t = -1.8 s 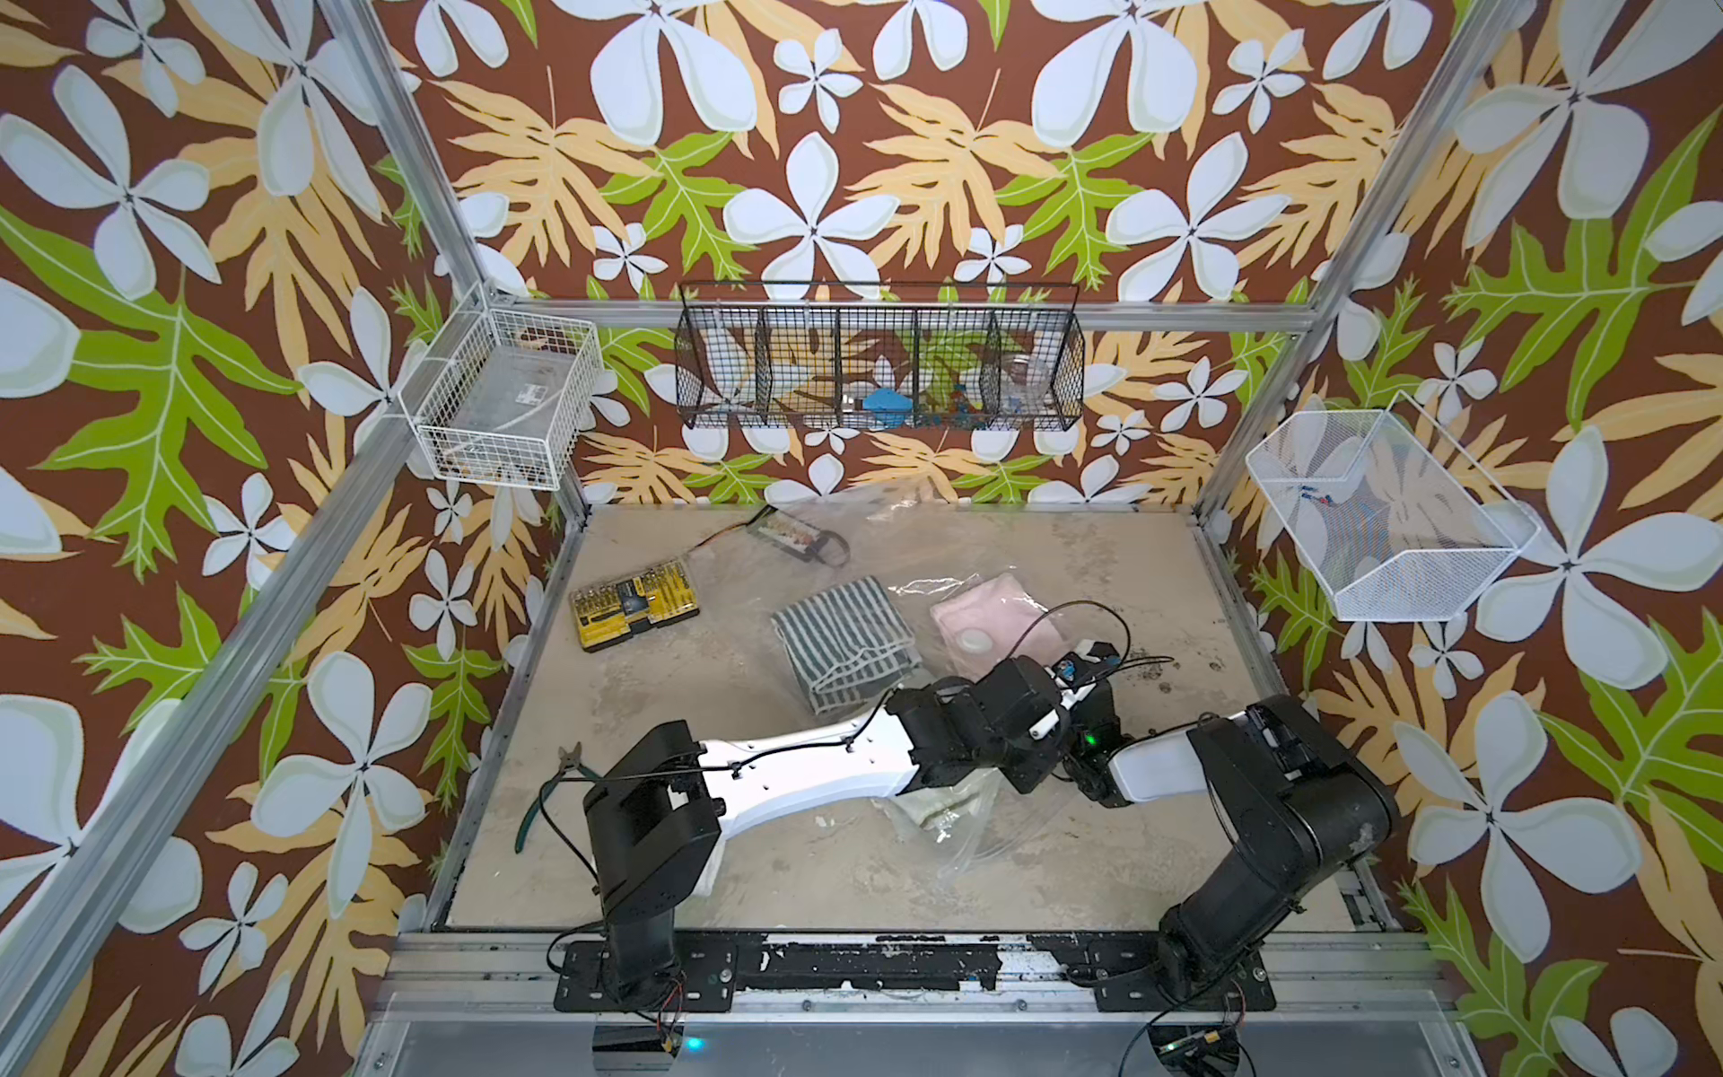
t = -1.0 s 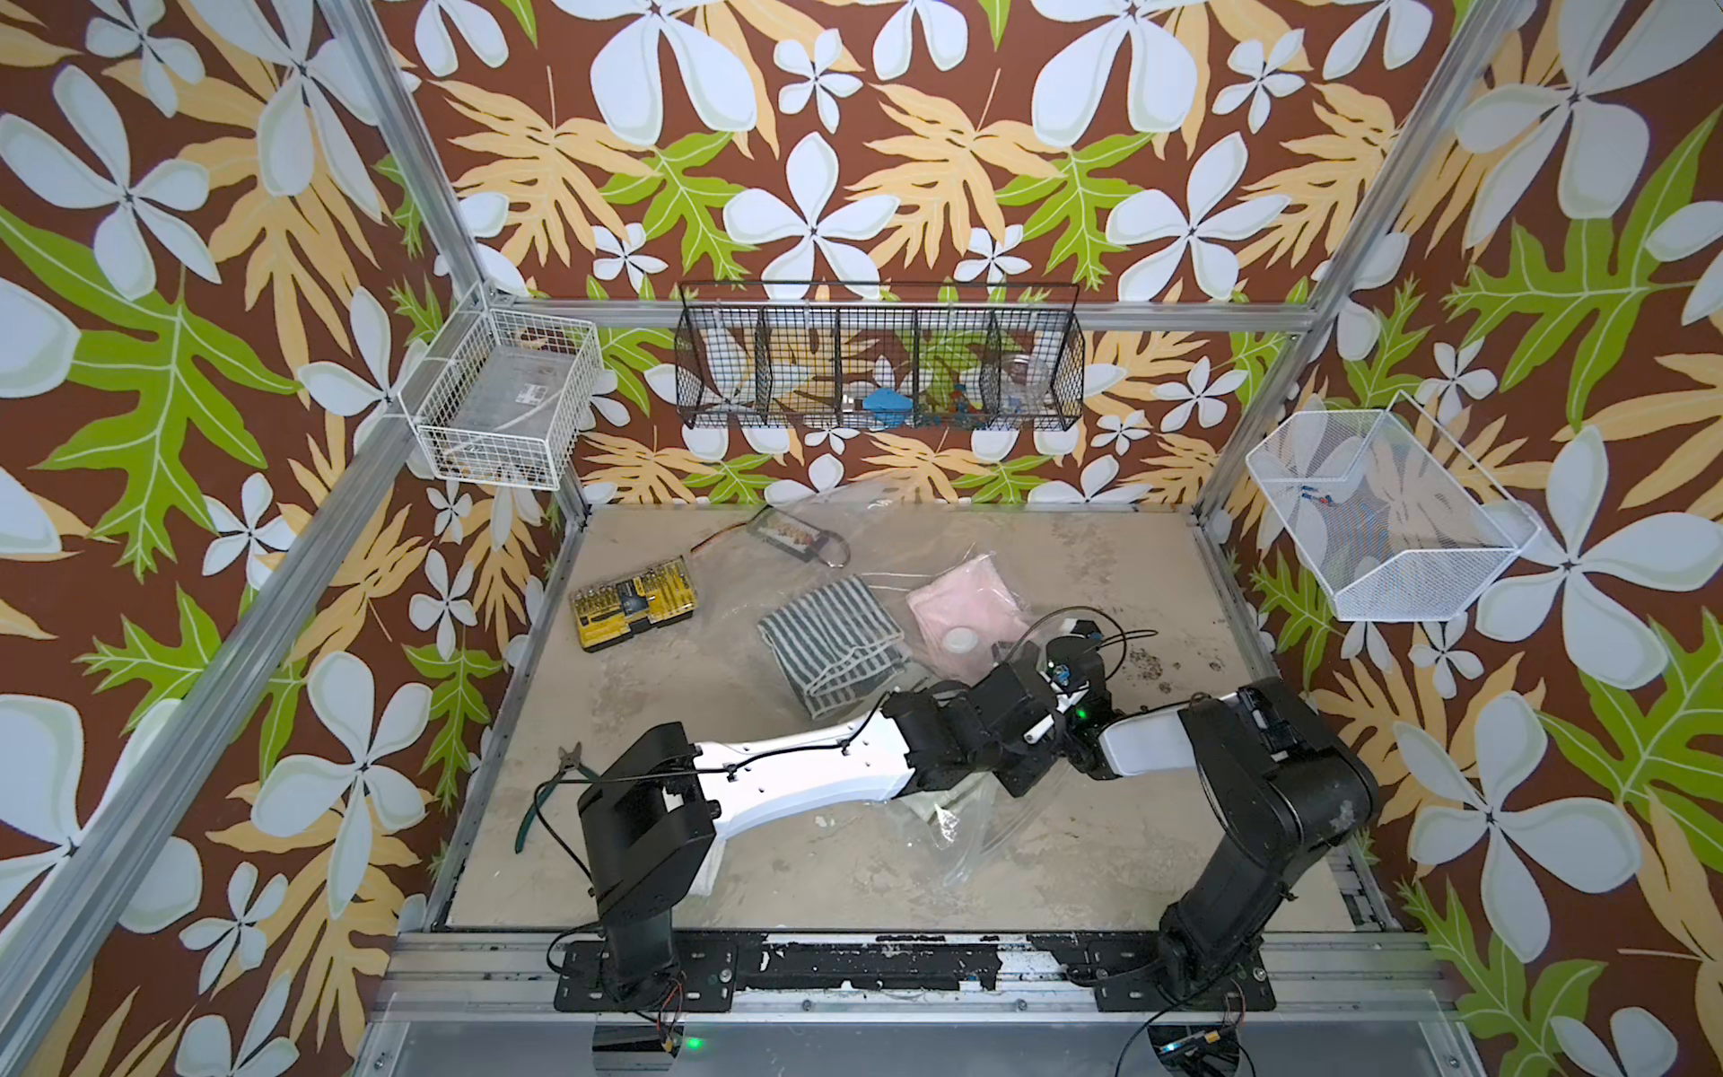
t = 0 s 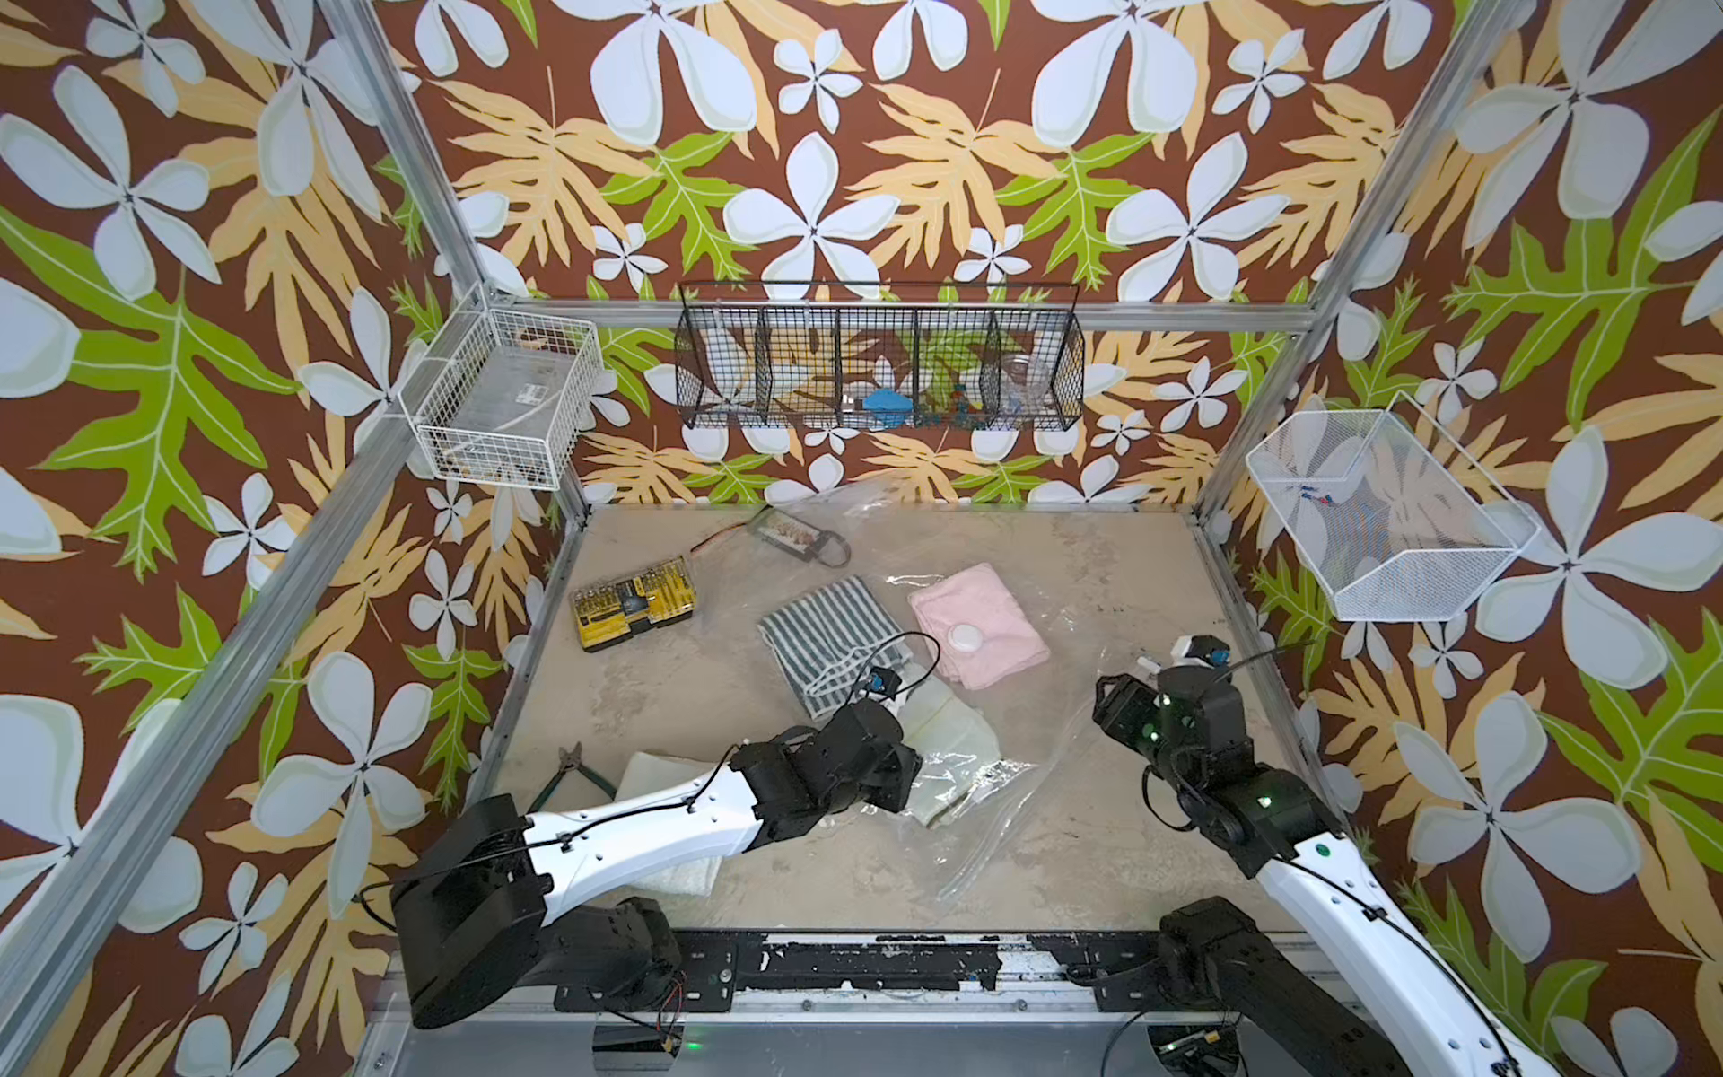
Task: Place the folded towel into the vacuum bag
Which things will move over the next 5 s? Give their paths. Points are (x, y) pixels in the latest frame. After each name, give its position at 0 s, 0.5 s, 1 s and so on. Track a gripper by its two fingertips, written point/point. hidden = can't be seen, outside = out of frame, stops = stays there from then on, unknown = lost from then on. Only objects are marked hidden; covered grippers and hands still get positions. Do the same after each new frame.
white folded towel: (668, 824) (668, 824) (668, 824) (668, 824) (668, 824) (668, 824) (680, 807) (777, 749) (915, 759) (915, 755) (915, 741)
pale green folded towel: (921, 746) (915, 746) (888, 748) stops
robot's left gripper: (891, 754)/(920, 763) (856, 774)/(884, 775) (854, 725)/(881, 723) (811, 663)/(842, 660) (758, 618)/(791, 614) (758, 617)/(791, 614) (760, 614)/(794, 611) (768, 572)/(802, 570) (845, 667)/(875, 667) (844, 754)/(876, 756) (876, 771)/(897, 775)
robot's right gripper: (1099, 681)/(1135, 702) (998, 707)/(1029, 713) (931, 759)/(959, 760) (886, 724)/(920, 720) (741, 800)/(778, 795) (709, 832)/(745, 836) (698, 830)/(708, 831) (812, 740)/(817, 737) (948, 763)/(975, 760) (950, 778)/(977, 784) (946, 725)/(955, 725)

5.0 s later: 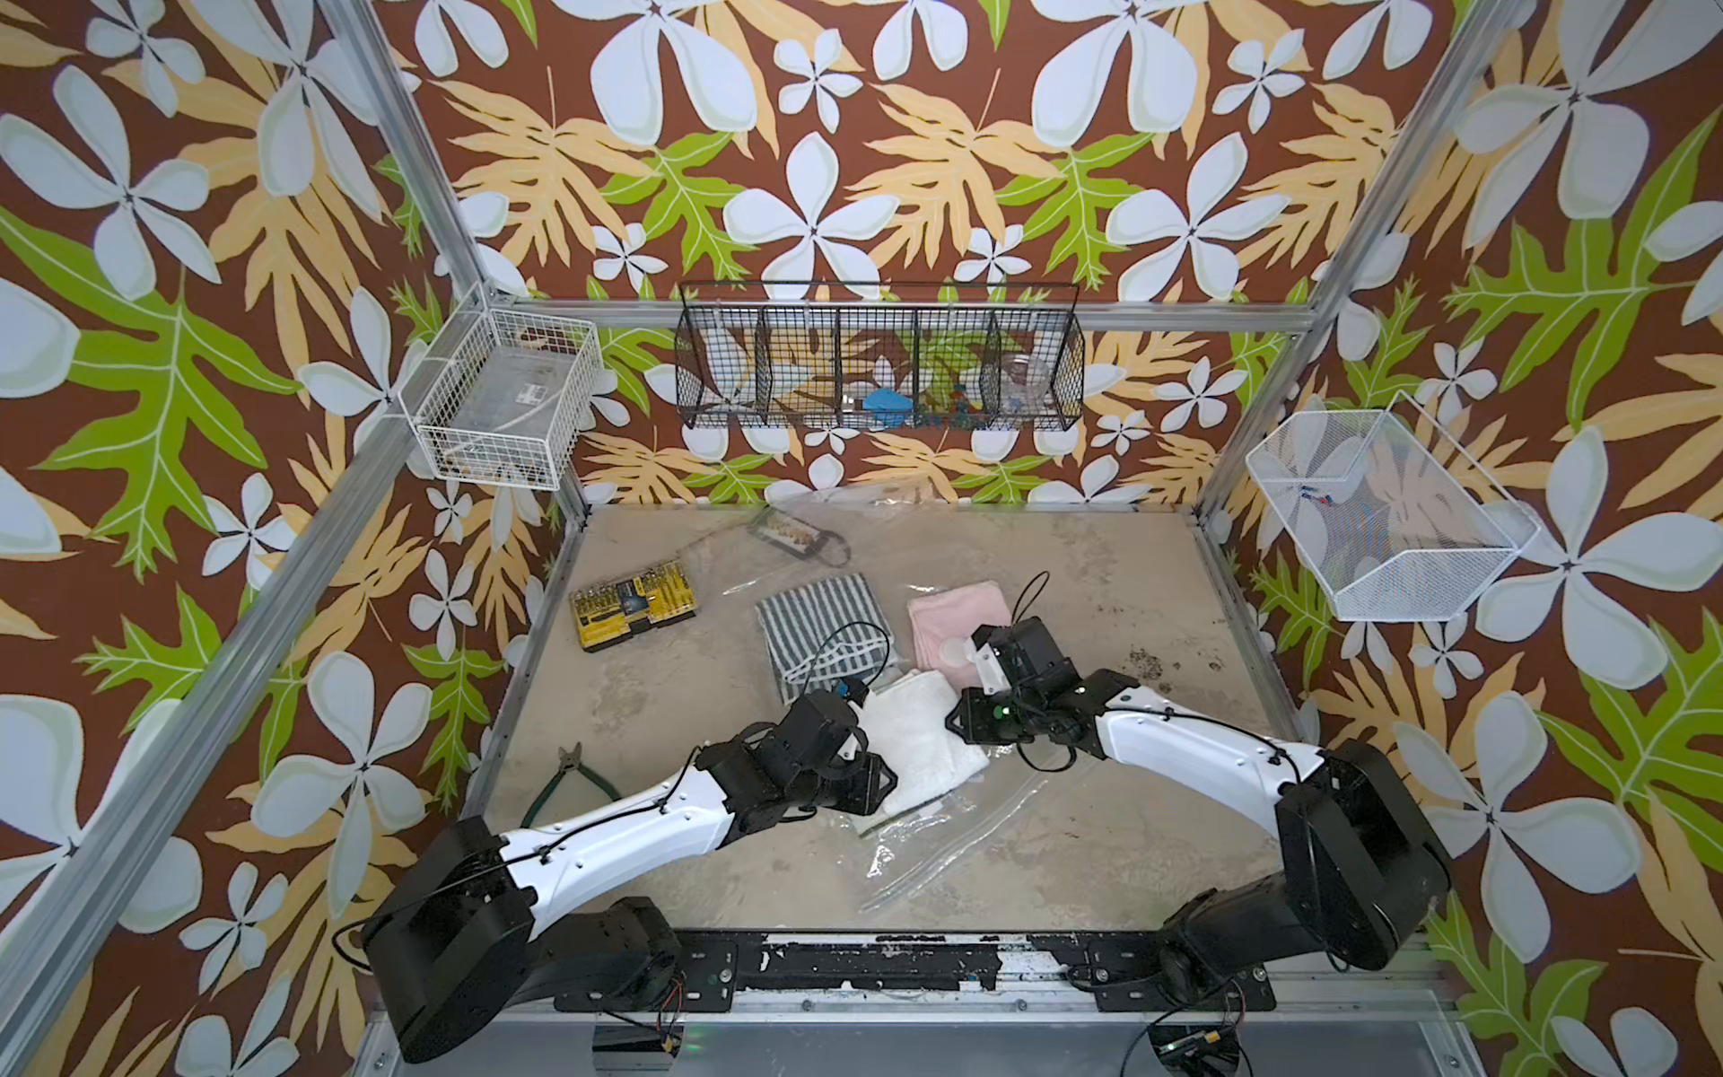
pale green folded towel: (878, 751) (878, 751) (878, 751) (886, 747) (888, 746) (888, 746) (888, 746) (890, 746) (893, 741) (884, 733) (835, 723)
robot's left gripper: (875, 777)/(896, 781) (901, 731)/(911, 732) (905, 740)/(912, 741) (861, 753)/(869, 754) (879, 755)/(886, 755) (873, 752)/(880, 752) (853, 756)/(861, 756) (851, 763)/(858, 763) (840, 731)/(847, 731) (845, 730)/(853, 730) (870, 722)/(881, 723)
robot's right gripper: (945, 724)/(955, 725) (949, 738)/(958, 737) (905, 753)/(913, 750) (924, 744)/(931, 743) (896, 753)/(904, 751) (887, 766)/(906, 759) (874, 765)/(906, 752) (858, 790)/(899, 770) (886, 768)/(912, 753) (946, 698)/(961, 694) (924, 748)/(937, 745)

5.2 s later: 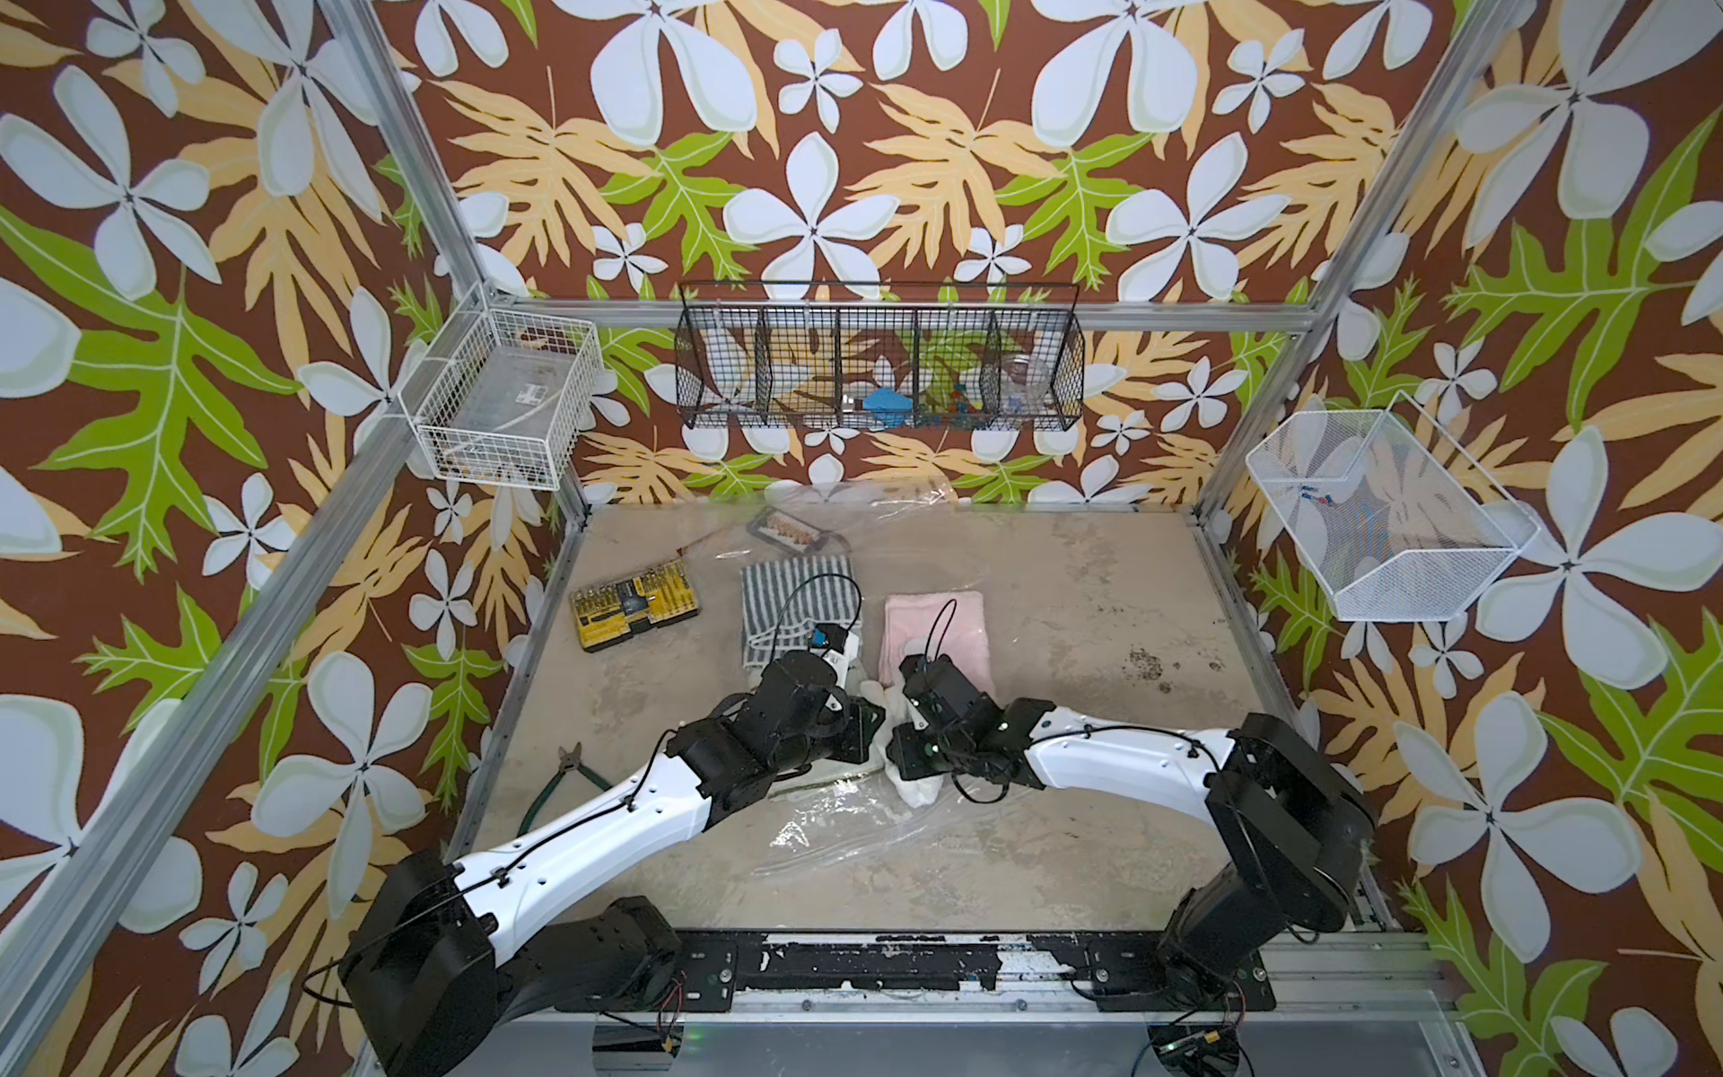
white folded towel: (913, 746) (1017, 697) (1064, 722) (1066, 762) (1060, 783) (1010, 779) (981, 775) stops
robot's left gripper: (873, 713)/(884, 715) (928, 793)/(965, 824) (922, 780)/(953, 814) (934, 766)/(951, 789) (932, 761)/(933, 762) (954, 696)/(955, 697) (950, 712)/(951, 713) (949, 717)/(951, 718) (949, 726)/(951, 727) stops
robot's right gripper: (890, 750)/(902, 748) (1025, 706)/(1038, 707) (1049, 726)/(1063, 727) (1052, 763)/(1065, 764) (1046, 791)/(1059, 792) (974, 823)/(987, 818) (942, 779)/(984, 769) (983, 801)/(1026, 801) (960, 785)/(1012, 786) (999, 815)/(1038, 821) (984, 824)/(1026, 841)

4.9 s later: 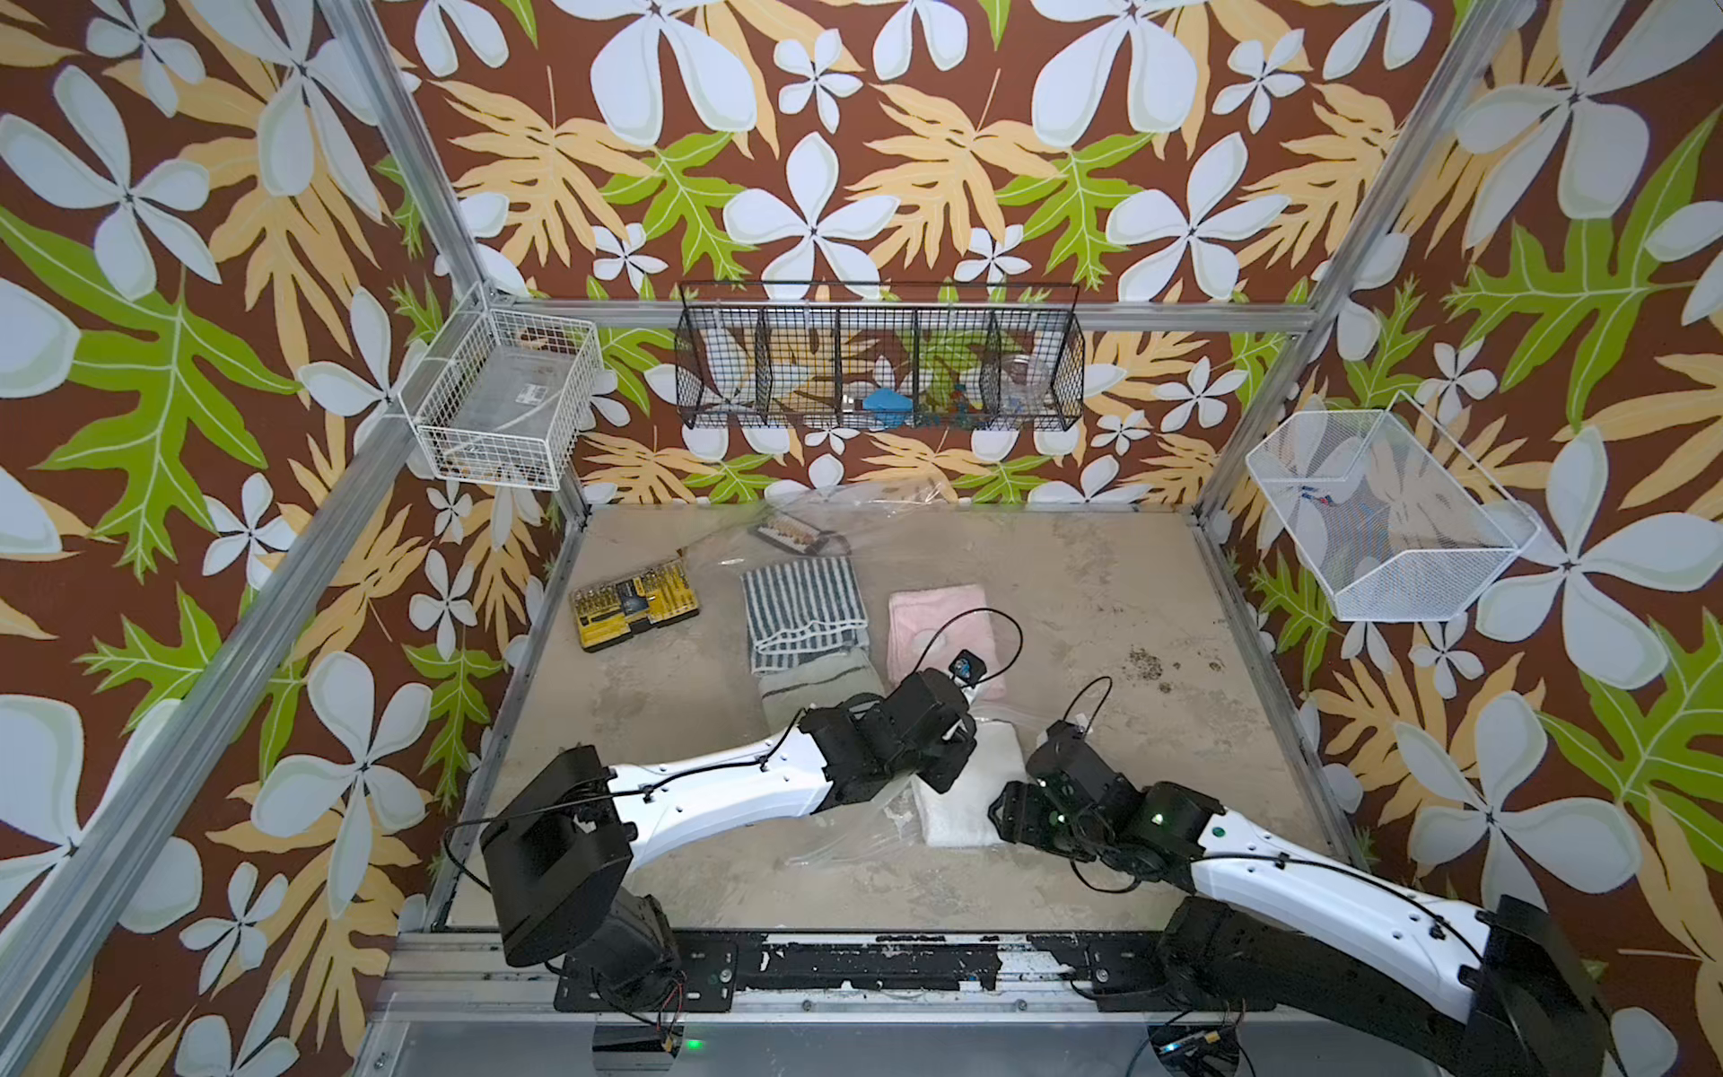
white folded towel: (969, 781) (975, 773) (980, 765) (981, 768) (999, 746) (987, 706) (970, 688) (952, 679) (949, 679) (955, 686) (961, 697)
pink folded towel: (942, 644) (943, 642) (944, 641) (945, 641) (941, 634) (925, 622) (912, 617) (896, 613) stops
striped folded towel: (805, 611) (805, 612) (805, 613) (807, 618) (803, 621) (796, 631) (789, 636) (776, 645) stops
pale green folded towel: (824, 716) (827, 717) (831, 718) (834, 723) (839, 726) (849, 736) (853, 741) stops
robot's left gripper: (957, 733)/(958, 734) (963, 735)/(964, 736) (977, 743)/(979, 744) (990, 745)/(991, 746) (989, 751)/(990, 752) (1015, 734)/(1016, 735) (1015, 742)/(1016, 743) (1000, 751)/(1001, 752) (1005, 725)/(1007, 726) (1010, 724)/(1012, 726) (956, 739)/(981, 756)
robot's right gripper: (990, 812)/(1035, 825) (966, 826)/(992, 853) (1010, 791)/(1013, 797) (997, 788)/(1010, 808) (1025, 767)/(1025, 769) (1008, 723)/(1010, 727) (996, 747)/(998, 751) (969, 695)/(971, 698) (994, 722)/(997, 725) (980, 708)/(983, 711) (1004, 724)/(1028, 745)

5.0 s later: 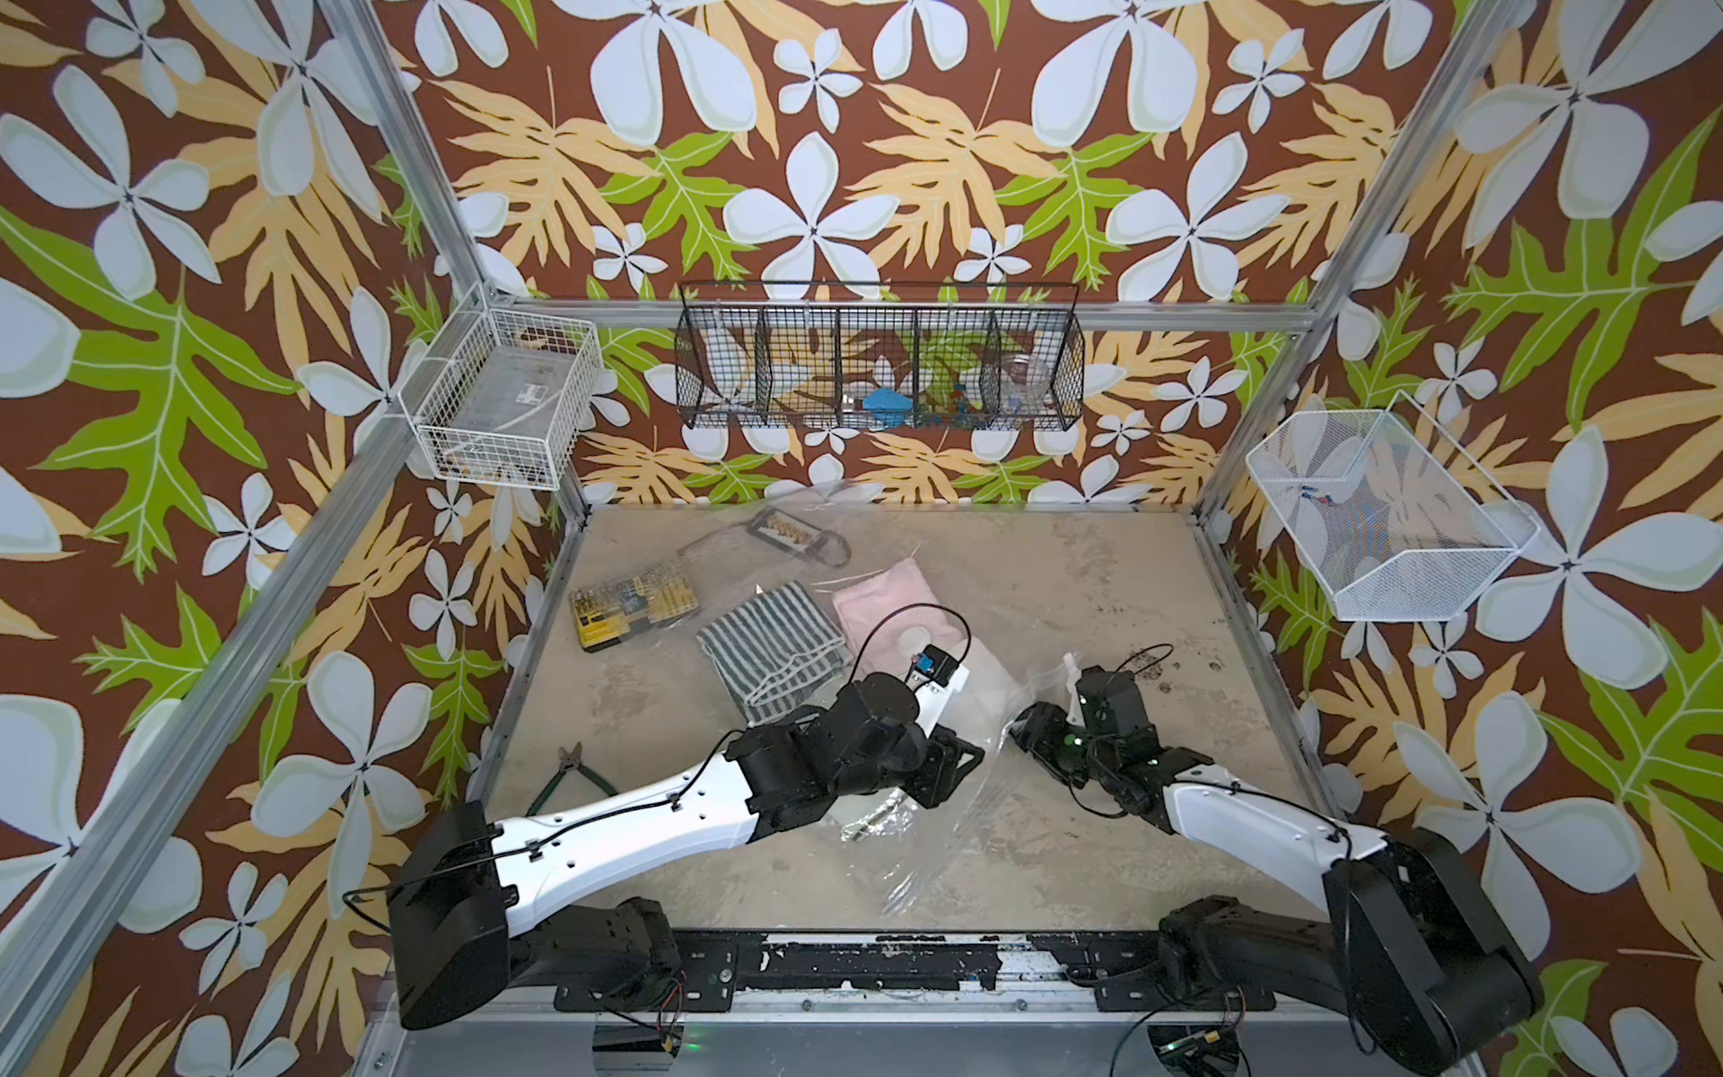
white folded towel: (961, 697) (965, 701) (961, 703) (966, 705) (966, 705) (966, 705) (966, 705) (964, 703) (979, 668) (985, 638) (998, 637)
clear plastic vacuum bag: (851, 681) (855, 681) (856, 681) (856, 681) (856, 681) (856, 681) (856, 681) (856, 678) (870, 657) (881, 643) (896, 649)
pink folded towel: (894, 619) (896, 621) (896, 622) (896, 622) (896, 622) (896, 622) (896, 622) (897, 622) (910, 607) (923, 594) (935, 590)
striped folded towel: (773, 649) (773, 649) (773, 649) (773, 649) (773, 649) (773, 649) (773, 649) (773, 646) (794, 646) (816, 642) (832, 641)
pale green folded towel: (853, 751) (853, 749) (853, 749) (853, 749) (853, 749) (853, 749) (853, 749) (851, 746) (876, 730) (900, 716) (926, 720)
robot's left gripper: (956, 739)/(981, 756) (932, 761)/(957, 771) (896, 779)/(920, 786) (890, 774)/(917, 783) (908, 806)/(944, 837) (916, 848)/(951, 893) (897, 869)/(927, 916) (903, 878)/(906, 883) (915, 842)/(916, 843) (913, 794)/(914, 795) (911, 808)/(936, 836)
robot's right gripper: (1004, 724)/(1028, 745) (1066, 673)/(1091, 686) (1002, 710)/(1019, 717) (1062, 681)/(1092, 701) (1083, 702)/(1104, 729) (1069, 682)/(1078, 698) (1070, 681)/(1076, 692) (1073, 669)/(1075, 672) (1081, 612)/(1082, 613) (1093, 544)/(1093, 546) (1086, 536)/(1087, 537)

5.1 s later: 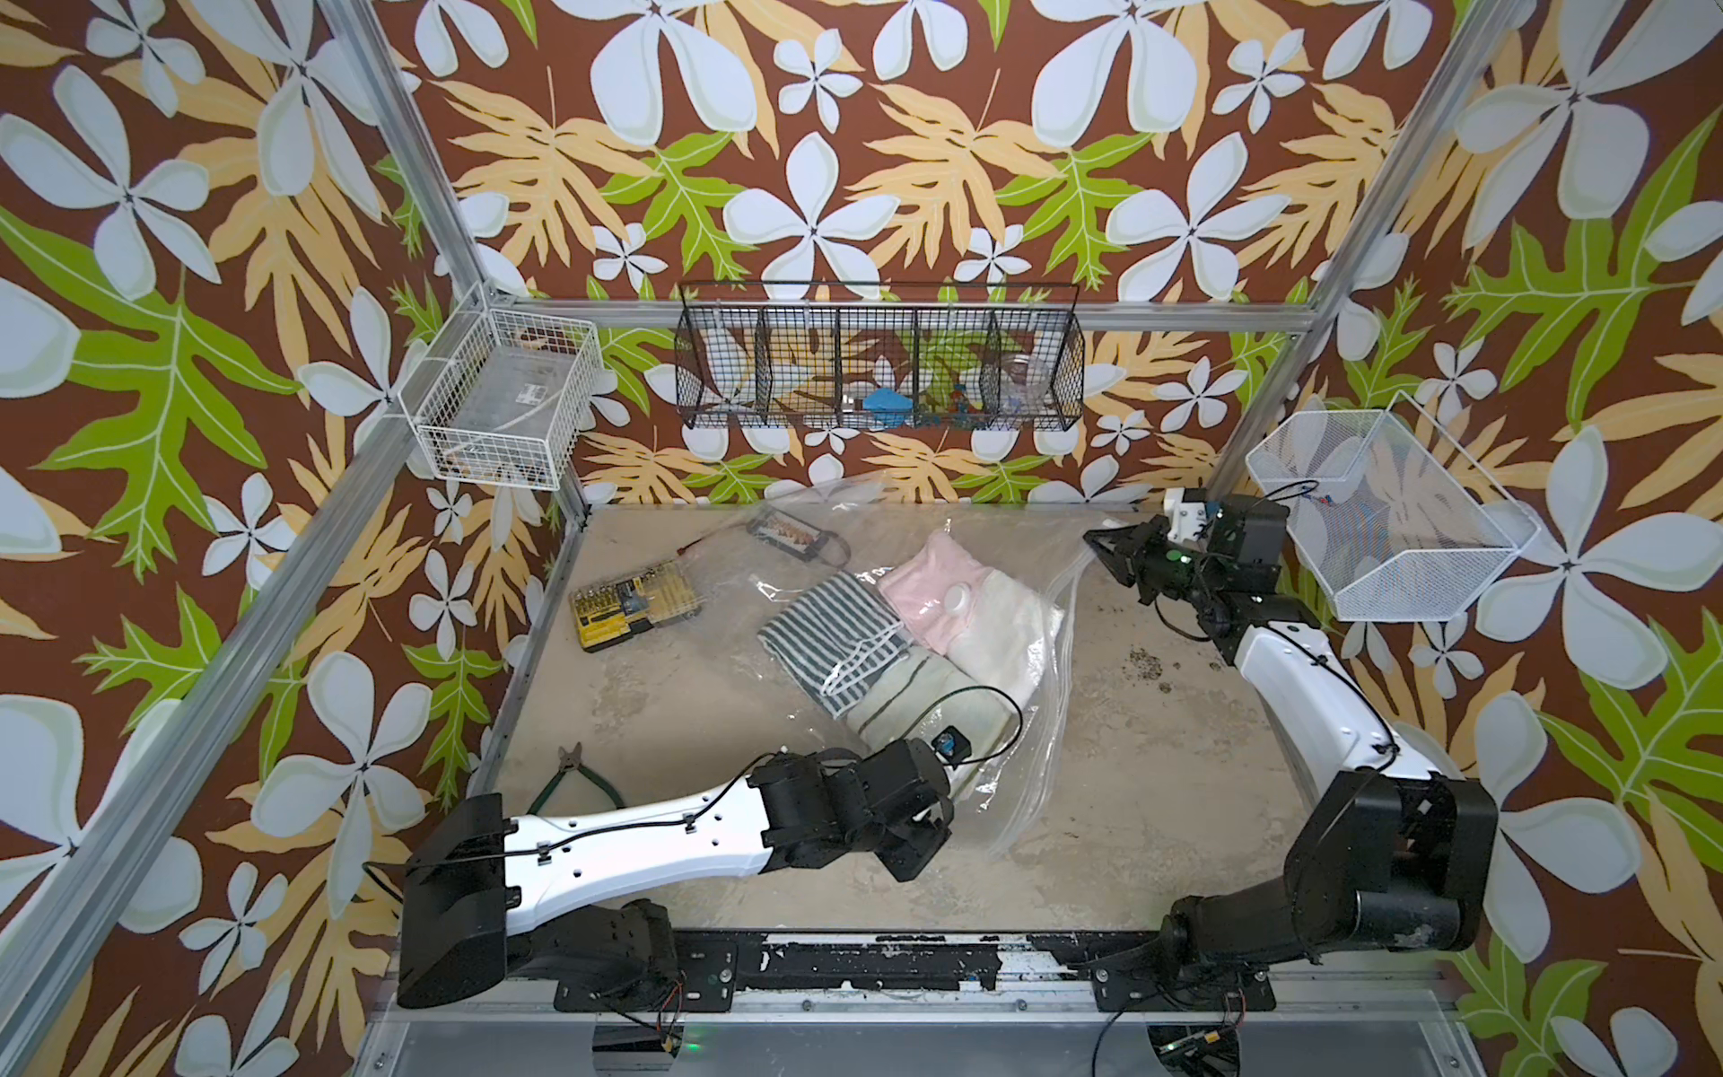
white folded towel: (1002, 638) (1002, 638) (1002, 638) (1008, 628) (1018, 615) (1020, 619) (1031, 660) (999, 707) (961, 719) (966, 700) (969, 716)
clear plastic vacuum bag: (899, 652) (902, 654) (902, 652) (919, 639) (947, 623) (952, 618) (953, 642) (934, 666) (905, 649) (907, 638) (915, 697)
pink folded towel: (937, 590) (937, 590) (937, 590) (944, 591) (958, 596) (963, 604) (970, 617) (965, 626) (956, 627) stops
striped folded towel: (835, 641) (837, 641) (837, 641) (845, 642) (858, 644) (861, 644) (861, 639) (851, 627) (843, 609) stops
pale green folded towel: (931, 722) (934, 724) (934, 723) (937, 711) (940, 693) (935, 688) (926, 712) (891, 725) (853, 714) stops
robot's left gripper: (915, 808)/(946, 842) (977, 831)/(1012, 885) (977, 813)/(993, 843) (978, 806)/(979, 808) (933, 693)/(935, 695) (913, 679)/(914, 681) (908, 713)/(909, 714) (859, 737)/(861, 738) (800, 693)/(802, 693) (804, 684)/(809, 685) (851, 710)/(873, 714)
robot's right gripper: (1087, 534)/(1087, 535) (1087, 534)/(1087, 535) (1085, 539)/(1085, 541) (1088, 519)/(1089, 520) (1103, 444)/(1103, 446) (1133, 471)/(1133, 473) (1163, 536)/(1163, 538) (1130, 658)/(1131, 660) (1090, 680)/(1094, 687) (1099, 608)/(1131, 620) (981, 676)/(1007, 677)

